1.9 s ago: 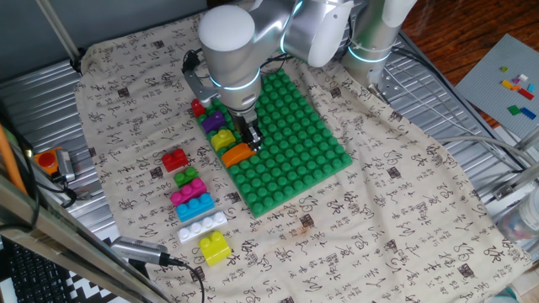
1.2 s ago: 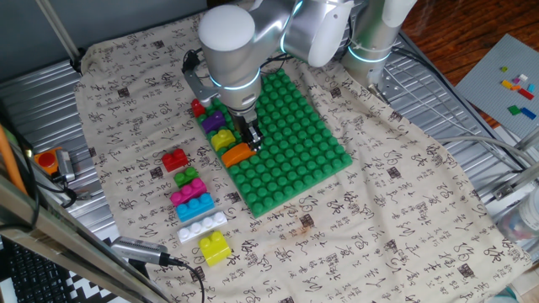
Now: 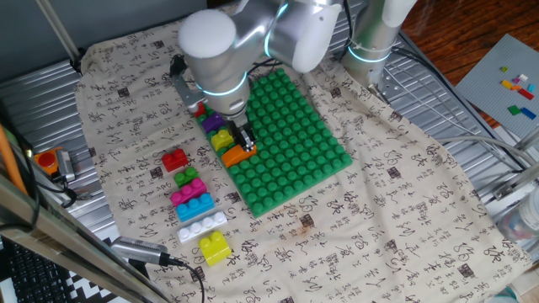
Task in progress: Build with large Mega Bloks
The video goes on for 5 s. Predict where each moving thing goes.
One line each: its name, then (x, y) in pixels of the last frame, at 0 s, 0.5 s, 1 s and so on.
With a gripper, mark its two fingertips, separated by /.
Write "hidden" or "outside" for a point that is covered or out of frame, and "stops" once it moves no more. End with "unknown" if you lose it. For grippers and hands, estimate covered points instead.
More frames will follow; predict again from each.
gripper: (247, 149)/(241, 140) (244, 144)/(244, 144) (243, 145)/(243, 145) (241, 145)/(241, 145) (239, 147)/(239, 147) (239, 152)/(239, 152) (240, 152)/(240, 152) (239, 150)/(239, 150) (236, 152)/(236, 152) stops

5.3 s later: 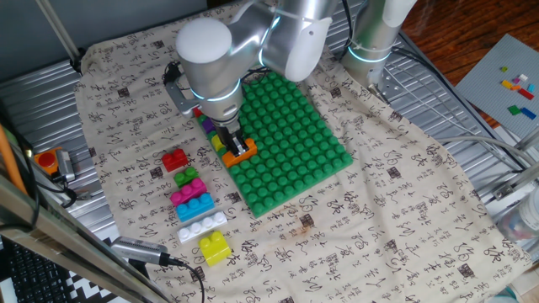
gripper: (236, 152)/(236, 152) (238, 143)/(238, 143) (235, 153)/(235, 153) (234, 154)/(234, 154) (234, 153)/(234, 153) (226, 152)/(224, 149) (222, 153)/(218, 147) (224, 153)/(221, 150) (223, 151)/(223, 151) (223, 151)/(223, 151) (211, 144)/(211, 143)

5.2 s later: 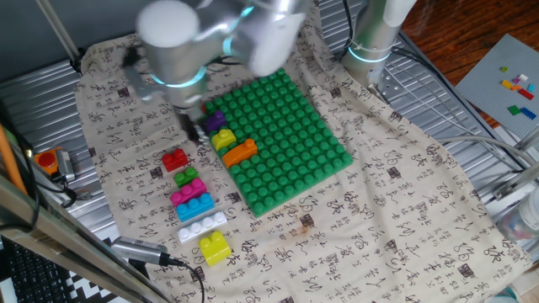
red two-stud block: (175, 160) (175, 160) (175, 160) (175, 160) (175, 160) (175, 160) (176, 155) (197, 154) (223, 157) stops
gripper: (189, 143)/(185, 138) (178, 156)/(171, 146) (179, 160)/(172, 150) (177, 163)/(170, 153) (176, 162)/(171, 154) (175, 159)/(171, 154) (178, 152)/(174, 147) (202, 147)/(199, 141) (228, 154)/(225, 148) stops

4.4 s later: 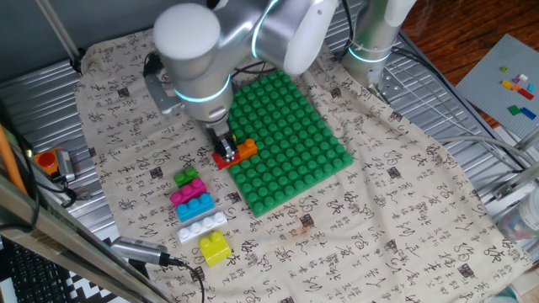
red two-stud block: (226, 157) (227, 157) (228, 157) (236, 159) (248, 162) (248, 166) (248, 167) (247, 171) stops
gripper: (227, 155)/(223, 149) (228, 154)/(223, 148) (227, 155)/(223, 149) (242, 156)/(238, 150) (250, 160)/(246, 154) (249, 164)/(245, 159) (249, 167)/(245, 161) (249, 170)/(245, 164) stops

